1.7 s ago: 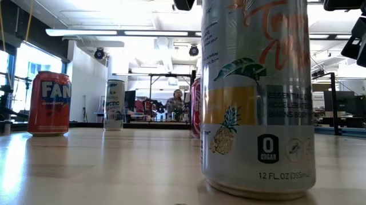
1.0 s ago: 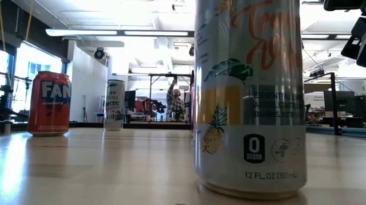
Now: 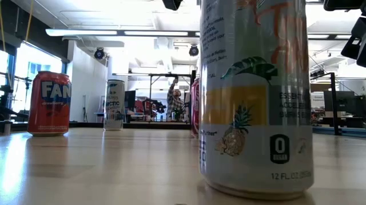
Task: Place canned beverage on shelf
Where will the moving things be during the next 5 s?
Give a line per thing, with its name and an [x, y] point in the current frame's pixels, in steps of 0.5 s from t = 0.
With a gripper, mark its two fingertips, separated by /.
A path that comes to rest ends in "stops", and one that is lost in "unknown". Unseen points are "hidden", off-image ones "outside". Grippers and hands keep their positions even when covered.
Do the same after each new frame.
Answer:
white Celsius Tropical Vibe can: [255, 91] [255, 91] [255, 90] [255, 90] [232, 89] [210, 87] [187, 86] [175, 88] [163, 91] [158, 92] [156, 93]
robot's left gripper: outside outside outside [262, 4]/outside [250, 11]/outside [202, 47]/[193, 34] [205, 60]/[193, 50] [197, 66]/[184, 53] [174, 65]/[167, 57] [163, 77]/[155, 71] [166, 71]/[155, 66]

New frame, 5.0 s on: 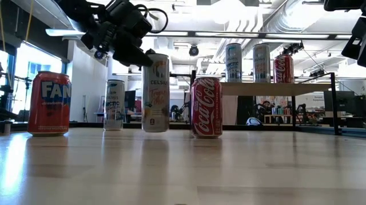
robot's left gripper: [166, 71]/[155, 66] [169, 77]/[158, 69] [169, 75]/[158, 65] [159, 43]/[150, 29] outside outside outside outside outside outside outside
robot's right gripper: [357, 101]/[357, 101] [357, 101]/[357, 101] [357, 101]/[357, 101] [358, 101]/[358, 101] [358, 101]/[358, 101] [349, 95]/[349, 95] [294, 90]/[294, 90] [258, 95]/[258, 95] [245, 97]/[245, 97] [220, 96]/[225, 103] [215, 99]/[227, 106]

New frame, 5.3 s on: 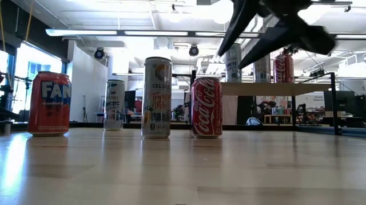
robot's left gripper: outside outside outside outside [110, 7]/outside stops
robot's right gripper: [219, 84]/[235, 95] [218, 147]/[237, 152] [202, 117]/[218, 121] [195, 111]/[210, 114] [189, 110]/[204, 112] [189, 109]/[204, 111] [198, 84]/[213, 88] [193, 83]/[209, 92] [198, 68]/[213, 76] [191, 96]/[207, 100] [185, 103]/[202, 108]

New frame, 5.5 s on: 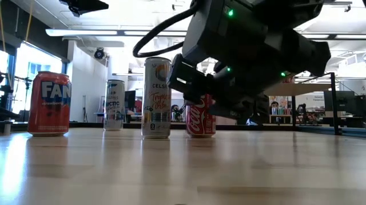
red Coca-Cola can: [201, 108] [200, 108] [200, 108] [201, 108] [201, 108] [201, 108] [200, 109] [201, 92] [205, 72] [223, 55] [248, 40]
robot's right gripper: [186, 121]/[204, 128] [188, 108]/[206, 113] [189, 103]/[207, 108] [183, 103]/[213, 108] [182, 103]/[214, 108] [182, 111]/[212, 117] [185, 112]/[207, 119] [178, 106]/[200, 110] [191, 79]/[213, 81] [206, 66]/[227, 71] [235, 53]/[255, 57]

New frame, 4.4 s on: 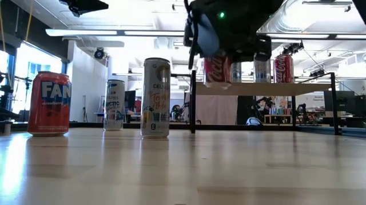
red Coca-Cola can: [217, 59] [244, 39] [262, 43] [280, 47] [298, 52] [298, 55] [298, 59] [300, 61] [302, 62] [301, 63] [299, 63]
robot's right gripper: [203, 70]/[224, 75] [229, 53]/[248, 57] [259, 57]/[277, 60] [275, 60]/[294, 63] [282, 64]/[302, 66] [282, 67]/[302, 68] [283, 70]/[303, 71] [285, 74]/[305, 74] [288, 75]/[309, 75] [285, 77]/[305, 76] [283, 79]/[306, 79]

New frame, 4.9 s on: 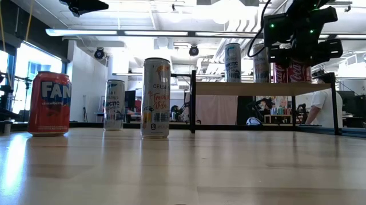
robot's right gripper: [283, 79]/[306, 79] [283, 81]/[306, 81] [280, 81]/[308, 81] [282, 82]/[311, 82] [285, 83]/[315, 84] [287, 89]/[321, 95] [258, 86]/[290, 105] [203, 74]/[232, 95] [174, 70]/[207, 85] [170, 68]/[206, 79] [151, 90]/[188, 97]

